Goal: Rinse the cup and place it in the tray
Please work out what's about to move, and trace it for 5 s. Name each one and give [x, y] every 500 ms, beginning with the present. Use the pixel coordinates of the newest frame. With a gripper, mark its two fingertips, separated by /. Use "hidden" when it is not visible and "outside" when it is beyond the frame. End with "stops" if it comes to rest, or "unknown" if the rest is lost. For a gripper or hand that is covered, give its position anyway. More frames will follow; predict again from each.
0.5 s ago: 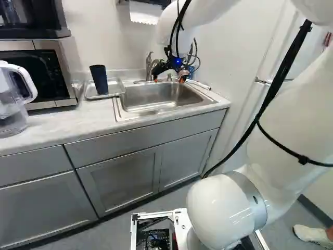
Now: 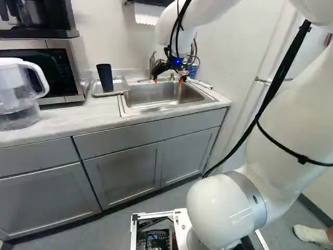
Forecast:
black gripper with orange fingertips: [156, 83]/[180, 82] [156, 83]/[180, 82] [156, 82]/[180, 82] [156, 83]/[180, 82] [156, 83]/[180, 82] [156, 83]/[180, 82] [156, 83]/[180, 82] [156, 83]/[180, 82] [156, 83]/[180, 83] [156, 85]/[180, 85] [157, 89]/[181, 90]

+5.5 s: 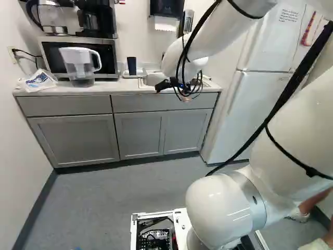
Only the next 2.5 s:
black gripper with orange fingertips: [158, 94]/[182, 99] [162, 101]/[184, 114] [165, 107]/[187, 126] [168, 112]/[190, 138] [170, 116]/[193, 146] [171, 118]/[194, 149]

